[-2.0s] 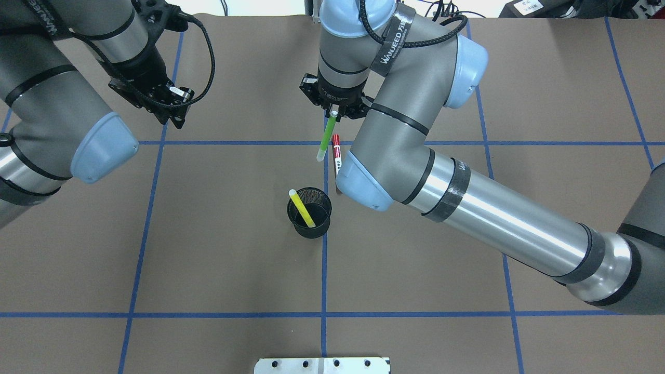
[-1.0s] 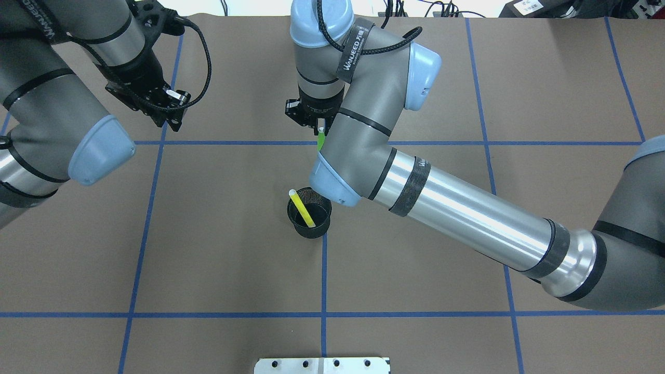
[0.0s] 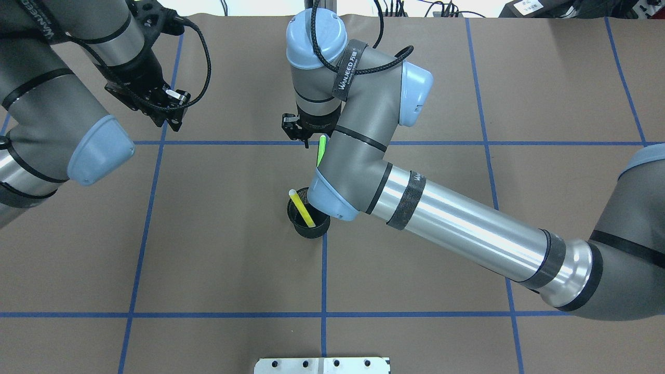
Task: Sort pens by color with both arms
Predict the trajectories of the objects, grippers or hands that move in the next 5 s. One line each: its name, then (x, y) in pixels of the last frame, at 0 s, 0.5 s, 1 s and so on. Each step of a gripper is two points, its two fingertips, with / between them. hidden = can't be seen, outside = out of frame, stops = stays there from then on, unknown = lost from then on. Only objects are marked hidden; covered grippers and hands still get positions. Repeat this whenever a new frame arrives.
robot's left gripper: (163, 124)/(179, 128) (169, 125)/(184, 128) (204, 135)/(220, 135) (237, 145)/(256, 137) (255, 169)/(280, 151) (279, 193)/(303, 175) (285, 191)/(309, 176) (280, 191)/(304, 176) (281, 191)/(305, 175) (281, 194)/(304, 179) (283, 204)/(305, 190)
robot's right gripper: (311, 145)/(332, 145) (319, 125)/(360, 125) (372, 119)/(412, 114) (419, 118)/(459, 109) (451, 115)/(490, 103) (468, 114)/(506, 99) stops

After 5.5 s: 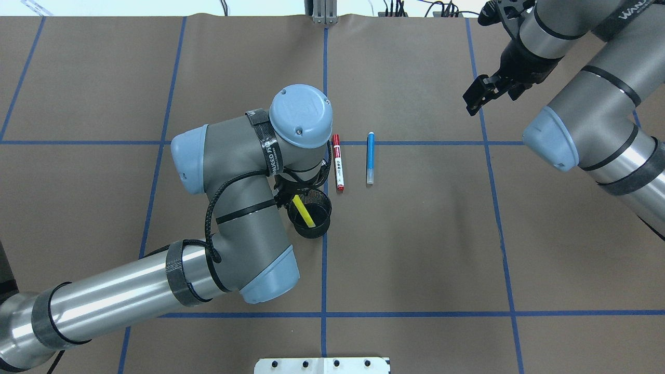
yellow highlighter pen: (302, 209) (304, 211) (303, 213) (299, 215) (287, 193) (275, 162) (272, 126) (267, 120) (275, 132) (286, 151) (292, 162)
robot's left gripper: (286, 204)/(303, 193) (291, 201)/(298, 196) (294, 200)/(302, 195) (288, 201)/(295, 196) (273, 178)/(282, 174) (261, 141)/(270, 138) (263, 109)/(272, 107) (258, 103)/(267, 102) (268, 114)/(276, 114) (280, 132)/(288, 131) (286, 142)/(294, 141)

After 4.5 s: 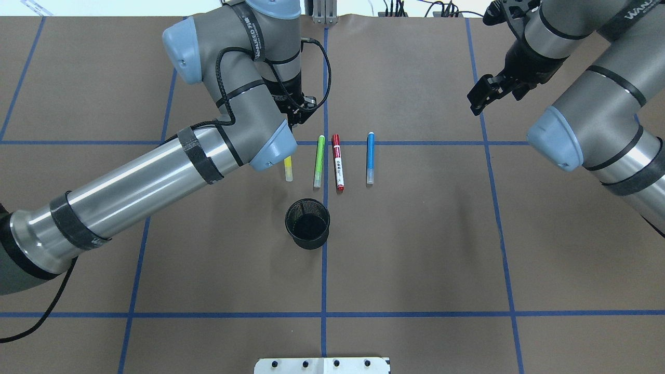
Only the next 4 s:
yellow highlighter pen: (287, 153) (292, 162) (289, 165) (265, 167) stops
robot's left gripper: (281, 133)/(289, 133) (287, 142)/(294, 142) (285, 145)/(301, 145) (255, 113)/(294, 112) (166, 76)/(208, 81) (68, 38)/(109, 50) outside outside outside
robot's right gripper: (474, 112)/(513, 98) (475, 112)/(513, 98) (476, 110)/(515, 96) (493, 96)/(533, 86) (543, 69)/(580, 58) (589, 61)/(625, 50) (624, 64)/(659, 53) (634, 61)/outside (643, 69)/outside

